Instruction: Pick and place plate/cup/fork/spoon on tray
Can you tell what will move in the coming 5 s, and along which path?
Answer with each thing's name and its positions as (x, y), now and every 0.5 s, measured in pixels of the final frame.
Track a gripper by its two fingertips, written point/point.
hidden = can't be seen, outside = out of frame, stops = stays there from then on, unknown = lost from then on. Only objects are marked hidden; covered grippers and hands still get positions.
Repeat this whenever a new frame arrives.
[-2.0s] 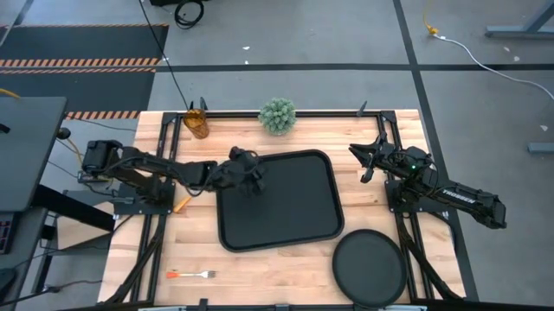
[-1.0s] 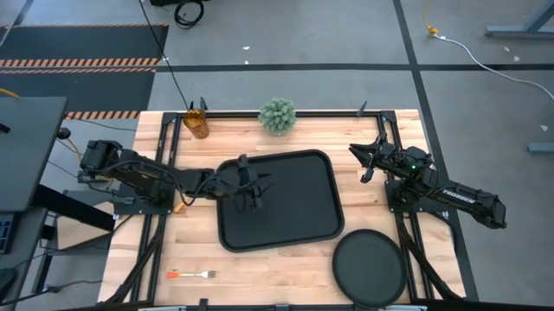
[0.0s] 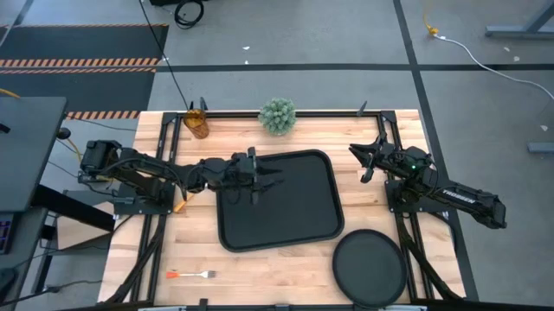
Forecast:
robot's left gripper: (283, 171)/(284, 180) (283, 189)/(281, 199) (280, 209)/(276, 219) (278, 217)/(273, 226) (278, 216)/(273, 226) (279, 214)/(274, 224) (280, 206)/(276, 216) (280, 207)/(276, 216) (280, 207)/(276, 216) (280, 208)/(276, 217) (268, 213)/(265, 221)
robot's right gripper: (348, 147)/(350, 144) (348, 147)/(350, 144) (348, 147)/(350, 144) (348, 147)/(350, 144) (348, 147)/(350, 144) (349, 146)/(350, 143) (352, 147)/(351, 146) (339, 166)/(339, 166) (323, 183)/(323, 183) (312, 201)/(312, 200) (322, 221)/(322, 221)

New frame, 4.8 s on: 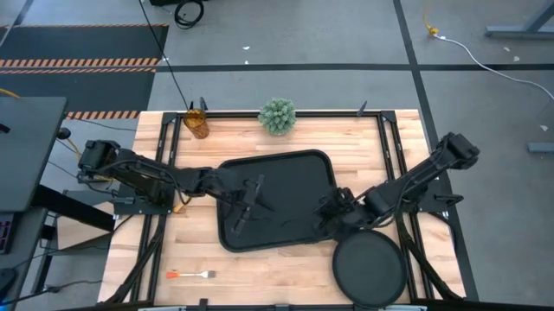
robot's left gripper: (276, 212)/(272, 220) (270, 213)/(267, 222) (272, 211)/(269, 220) (272, 211)/(269, 220) (274, 211)/(272, 220) (271, 212)/(268, 220) stops
robot's right gripper: (315, 211)/(315, 211) (324, 229)/(325, 228) (323, 237)/(332, 230) (331, 252)/(346, 244) (343, 247)/(359, 242) (332, 250)/(347, 245) (328, 262)/(341, 258) (338, 270)/(351, 264) (338, 271)/(347, 267) (341, 271)/(344, 269) (345, 277)/(347, 276)

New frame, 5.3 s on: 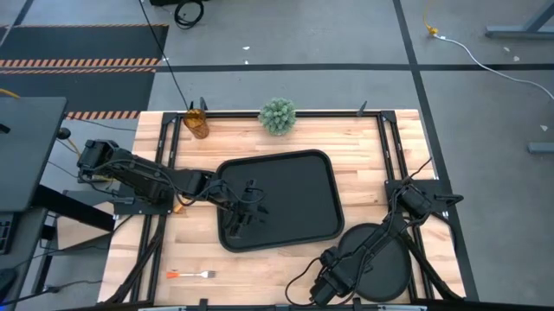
round black plate: (374, 262) (365, 261) (361, 252) (353, 232) (333, 205) (316, 186) (298, 189) (275, 201) stops
robot's left gripper: (269, 214)/(266, 222) (270, 213)/(268, 222) (263, 207)/(260, 216) (258, 213)/(254, 222) (258, 215)/(254, 224) (255, 223)/(252, 233) (245, 240)/(243, 250) (232, 256)/(231, 265) (224, 260)/(223, 269) stops
robot's right gripper: (346, 277)/(346, 277) (338, 280)/(339, 280) (344, 271)/(344, 271) (333, 252)/(334, 251) (316, 225)/(316, 225) (308, 221)/(308, 221) (301, 221)/(301, 220) (291, 225)/(291, 225) (290, 222)/(290, 221) (285, 228)/(284, 221) (327, 234)/(326, 225)

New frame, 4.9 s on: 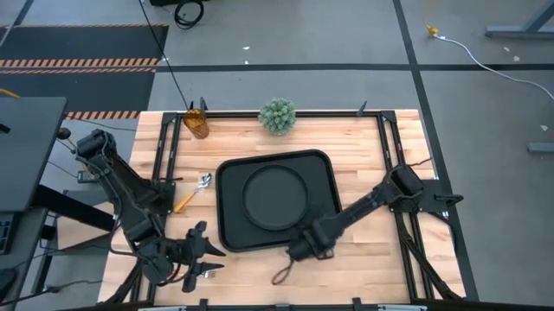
robot's left gripper: (225, 256)/(224, 267) (225, 256)/(224, 266) (225, 256)/(224, 266) (225, 256)/(224, 266) (225, 256)/(224, 266) (228, 259)/(226, 270) (228, 260)/(226, 271) (228, 260)/(226, 271) (231, 252)/(230, 263) (236, 220)/(238, 230) (213, 159)/(218, 162)
robot's right gripper: (320, 230)/(318, 222) (336, 243)/(335, 232) (337, 244)/(336, 234) (338, 254)/(337, 245) (324, 251)/(326, 242) (301, 259)/(303, 249) (282, 257)/(285, 246) (274, 245)/(277, 235) (274, 258)/(275, 246) (267, 266)/(268, 255) (270, 247)/(270, 236)

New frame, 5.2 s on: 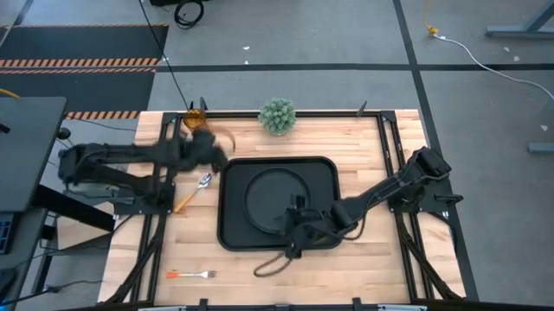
amber cup: (197, 124) (197, 124) (197, 124) (196, 123) (194, 121) hidden hidden hidden hidden (239, 175) (238, 172)
robot's left gripper: (207, 142)/(212, 145) (191, 118)/(195, 121) (201, 116)/(213, 123) (200, 123)/(212, 129) (205, 129)/(206, 129) (221, 147)/(221, 148) (237, 181)/(237, 182) (232, 188)/(232, 189) (232, 183)/(231, 184) (231, 179)/(231, 184) (228, 172)/(227, 180)
robot's right gripper: (273, 229)/(274, 219) (273, 215)/(272, 206) (276, 203)/(275, 191) (290, 207)/(287, 194) (296, 235)/(294, 223) (299, 238)/(300, 226) (295, 246)/(297, 233) (296, 250)/(298, 237) (299, 255)/(300, 242) stops

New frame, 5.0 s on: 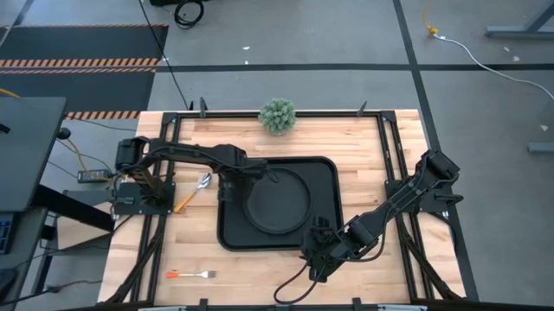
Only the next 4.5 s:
robot's left gripper: (228, 173)/(227, 180) (227, 160)/(227, 168) (227, 156)/(227, 168) (223, 154)/(223, 168) (198, 174)/(201, 188) (183, 196)/(185, 210) (189, 186)/(192, 201) (178, 198)/(182, 211) (175, 196)/(183, 206) (193, 201)/(199, 208)
robot's right gripper: (301, 257)/(302, 244) (301, 259)/(302, 246) (300, 257)/(299, 244) (298, 254)/(298, 241) (297, 257)/(298, 244) (295, 263)/(295, 250) (296, 266)/(297, 252) (292, 257)/(293, 244) (291, 255)/(292, 242) (285, 248)/(285, 235)

